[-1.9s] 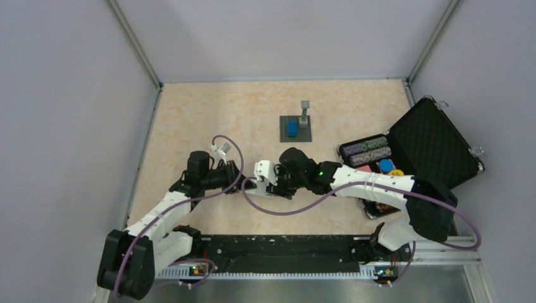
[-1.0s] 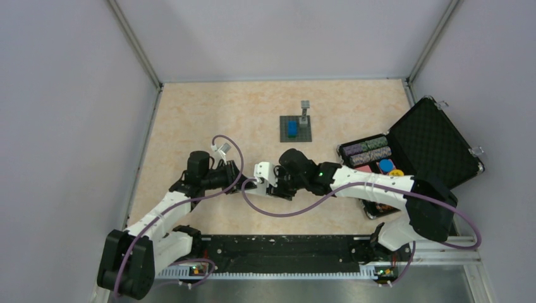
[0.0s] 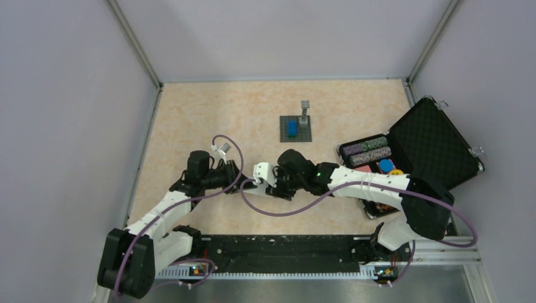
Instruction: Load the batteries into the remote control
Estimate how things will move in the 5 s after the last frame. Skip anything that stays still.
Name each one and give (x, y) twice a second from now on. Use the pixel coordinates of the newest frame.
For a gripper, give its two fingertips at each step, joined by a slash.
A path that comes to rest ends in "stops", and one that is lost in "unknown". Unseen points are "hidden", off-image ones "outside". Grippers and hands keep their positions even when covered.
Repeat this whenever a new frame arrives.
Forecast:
white remote control: (263, 190) (261, 188) (261, 188) (260, 183) (260, 173) (260, 162) (262, 172) (265, 182) (267, 193) stops
small white battery cover: hidden hidden hidden hidden hidden (312, 187) (313, 188) (314, 189) (315, 191) (311, 189) (294, 179)
robot's left gripper: (255, 186)/(257, 185) (255, 185)/(257, 184) (256, 186)/(258, 185) (257, 185)/(258, 184) (258, 179)/(259, 177) (259, 162)/(259, 160) (259, 166)/(260, 165) (264, 192)/(266, 190) stops
robot's right gripper: (274, 194)/(275, 183) (274, 193)/(275, 183) (270, 189)/(271, 179) (270, 188)/(271, 178) (270, 180)/(272, 170) (269, 162)/(274, 151) (293, 149)/(306, 144) (312, 179)/(321, 177) (317, 183)/(320, 183) (315, 184)/(315, 184) (297, 172)/(297, 172)

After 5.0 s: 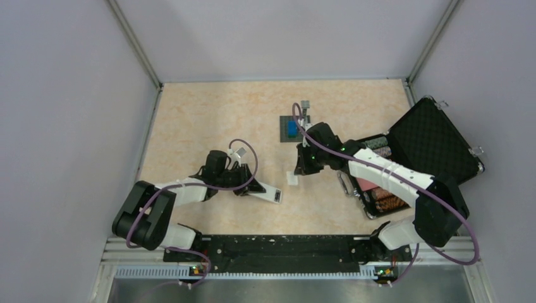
small white battery cover: (292, 178) (287, 179) (281, 183) (279, 191) (276, 192) (278, 195) (278, 194) (274, 185) (276, 172) (279, 166) (278, 163)
robot's left gripper: (263, 191)/(265, 190) (249, 191)/(262, 187) (233, 179)/(248, 177) (254, 164)/(264, 182) (275, 176)/(275, 192) (276, 191)/(274, 202) (277, 195)/(277, 195) (278, 185)/(278, 185) (277, 165)/(277, 165) stops
robot's right gripper: (296, 172)/(296, 172) (291, 173)/(291, 173) (284, 178)/(285, 178) (279, 186)/(279, 186) (280, 190)/(280, 190) (279, 190)/(279, 190) (279, 190)/(279, 190) (286, 172)/(296, 177) (289, 163)/(296, 160) (283, 159)/(287, 160) (282, 158)/(281, 160)

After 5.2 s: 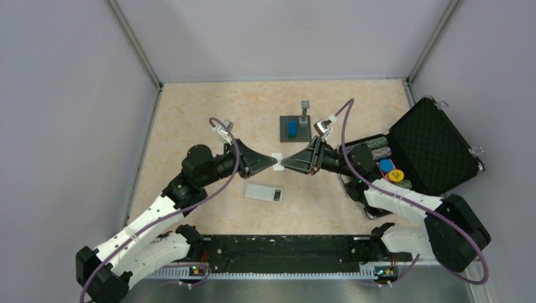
small white battery cover: (277, 162) (279, 172) (281, 182) (282, 191) stops
robot's left gripper: (276, 160)/(276, 160) (274, 163)/(276, 160) (255, 174)/(263, 168) (243, 194)/(254, 189) (240, 196)/(252, 192) (240, 195)/(253, 192) (240, 196)/(252, 193) (243, 195)/(253, 193) stops
robot's right gripper: (281, 161)/(280, 162) (280, 162)/(280, 162) (289, 172)/(289, 173) (285, 192)/(285, 192) (282, 193)/(282, 193) stops

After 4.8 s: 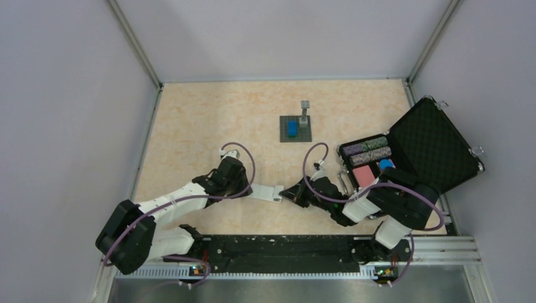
robot's left gripper: (245, 192)/(252, 191) (245, 192)/(252, 191) (246, 192)/(252, 190) (246, 191)/(252, 190) (246, 191)/(251, 190) (246, 191)/(252, 189) (246, 191)/(252, 189) (246, 191)/(252, 189) (247, 191)/(252, 189) (252, 181)/(256, 180) (245, 187)/(254, 185)
robot's right gripper: (281, 193)/(281, 193) (280, 194)/(280, 194) (281, 196)/(281, 196) (280, 196)/(280, 196) (278, 196)/(279, 197) (274, 193)/(279, 196) (282, 196)/(288, 199) (282, 198)/(283, 198) (281, 199)/(282, 199) (277, 203)/(278, 204) (274, 196)/(284, 200)

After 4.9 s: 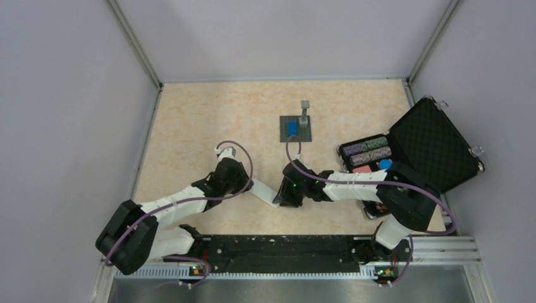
white remote control: (265, 193) (265, 194) (265, 194) (264, 194) (263, 192) (254, 163) (248, 138) (242, 143) (232, 165) (222, 187) (219, 196)
small white battery cover: (275, 200) (277, 198) hidden hidden hidden (256, 158) (256, 152) hidden hidden hidden hidden
robot's left gripper: (248, 184)/(253, 183) (227, 171)/(247, 165) (212, 184)/(230, 174) (213, 189)/(231, 178) (215, 187)/(232, 176) (225, 165)/(239, 156) (241, 135)/(251, 132) (246, 127)/(252, 125) (220, 155)/(232, 148) (211, 187)/(226, 182) (210, 196)/(226, 191)
robot's right gripper: (274, 201)/(280, 203) (270, 187)/(288, 183) (275, 201)/(285, 184) (271, 206)/(276, 190) (270, 202)/(276, 192) (263, 170)/(270, 167) (251, 146)/(251, 149) (253, 140)/(249, 147) (272, 145)/(287, 152) (294, 158)/(315, 163) (308, 164)/(331, 169)

